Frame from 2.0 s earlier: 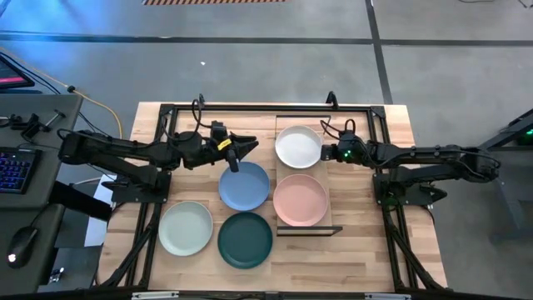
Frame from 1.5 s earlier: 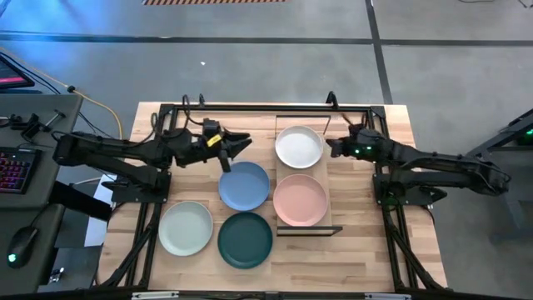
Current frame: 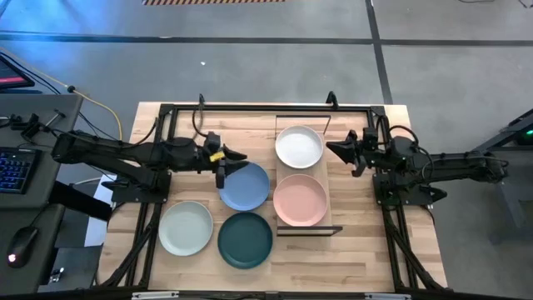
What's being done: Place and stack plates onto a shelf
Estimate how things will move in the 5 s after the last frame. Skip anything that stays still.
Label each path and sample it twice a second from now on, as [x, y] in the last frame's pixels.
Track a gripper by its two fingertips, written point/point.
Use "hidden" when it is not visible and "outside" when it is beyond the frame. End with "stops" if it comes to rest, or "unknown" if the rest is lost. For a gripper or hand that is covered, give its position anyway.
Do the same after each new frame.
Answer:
blue plate: [244, 186] [244, 186] [245, 186] [245, 186] [245, 186] [244, 187] [258, 174] [276, 171] [293, 187] [302, 198] [301, 201]
dark teal plate: [245, 240] [245, 240] [245, 240] [244, 244] [242, 249] [241, 254] [239, 257] stops
robot's left gripper: [248, 157]/[249, 162] [221, 180]/[226, 182] [219, 183]/[224, 184] [217, 176]/[223, 177] [221, 185]/[226, 186] [225, 182]/[225, 182] [225, 152]/[225, 152] [267, 162]/[267, 162] [285, 176]/[285, 176] [284, 179]/[285, 179] [289, 180]/[289, 180]

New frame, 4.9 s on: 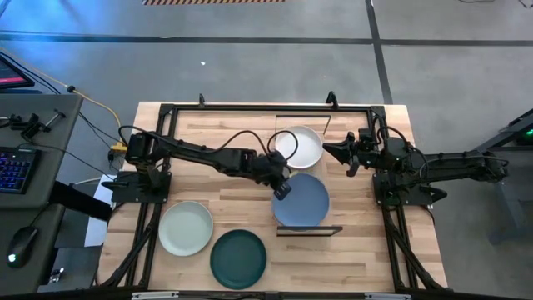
pale green plate: [186, 227] [186, 227] [186, 227] [186, 227] [186, 227] [186, 227] [186, 227] [186, 227] [191, 234] [212, 223] [240, 197]
robot's left gripper: [286, 179]/[286, 180] [283, 177]/[287, 181] [268, 147]/[272, 152] [252, 161]/[253, 166] [252, 161]/[252, 167] [253, 167]/[254, 172] [207, 204]/[207, 210] [210, 207]/[207, 213] [207, 212]/[205, 216] [209, 199]/[209, 199] [219, 169]/[219, 169]

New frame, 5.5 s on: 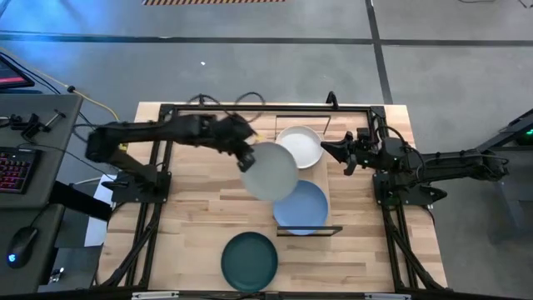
pale green plate: [269, 171] [295, 194] [301, 205] stops
robot's left gripper: [252, 150]/[252, 150] [281, 174]/[281, 174] [285, 184]/[285, 184] [287, 184]/[288, 187] [278, 160]/[281, 166] [255, 145]/[256, 151] [243, 146]/[243, 152] [245, 154]/[245, 159] [241, 232]/[240, 239] [241, 246]/[241, 247] [238, 241]/[238, 241]

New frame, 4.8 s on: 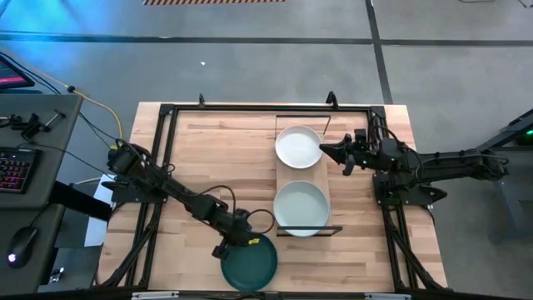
dark teal plate: [249, 262] [241, 243] [233, 223] [230, 216] [230, 216] [230, 216] [230, 216] [231, 216] [234, 218] [238, 199] [252, 186]
robot's left gripper: [242, 245]/[242, 245] [232, 224]/[232, 224] [229, 197]/[229, 197] [227, 186]/[227, 186] [205, 198]/[206, 201] [199, 200]/[204, 205] [203, 203]/[208, 207] [207, 207]/[212, 211] [212, 212]/[213, 213] [220, 191]/[220, 191] [231, 160]/[231, 160]

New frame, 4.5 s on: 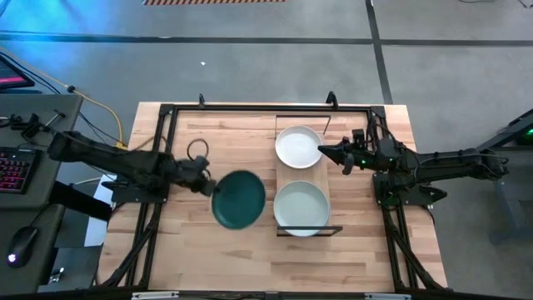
dark teal plate: [238, 199] [252, 186] [267, 173] [290, 178] [307, 195] [309, 203] [307, 205] [302, 207] stops
robot's left gripper: [220, 191]/[220, 191] [231, 160]/[231, 160] [244, 157]/[244, 157] [269, 162]/[269, 162] [291, 177]/[291, 177] [291, 183]/[291, 183] [291, 184]/[292, 185] [280, 174]/[283, 180] [255, 140]/[257, 146] [242, 154]/[241, 160] [221, 148]/[221, 149]
robot's right gripper: [319, 148]/[319, 148] [319, 153]/[319, 153] [313, 159]/[313, 159] [318, 151]/[318, 151] [322, 148]/[322, 148] [321, 148]/[321, 148] [320, 150]/[320, 150] stops

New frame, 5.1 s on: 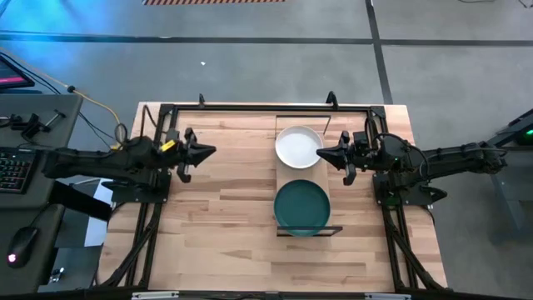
robot's left gripper: [217, 149]/[217, 149] [210, 156]/[210, 156] [210, 164]/[210, 164] [211, 174]/[211, 174] stops
robot's right gripper: [318, 152]/[318, 152] [318, 153]/[318, 153] [318, 153]/[318, 153] [320, 165]/[320, 165] [339, 168]/[339, 168] [337, 174]/[337, 174] stops

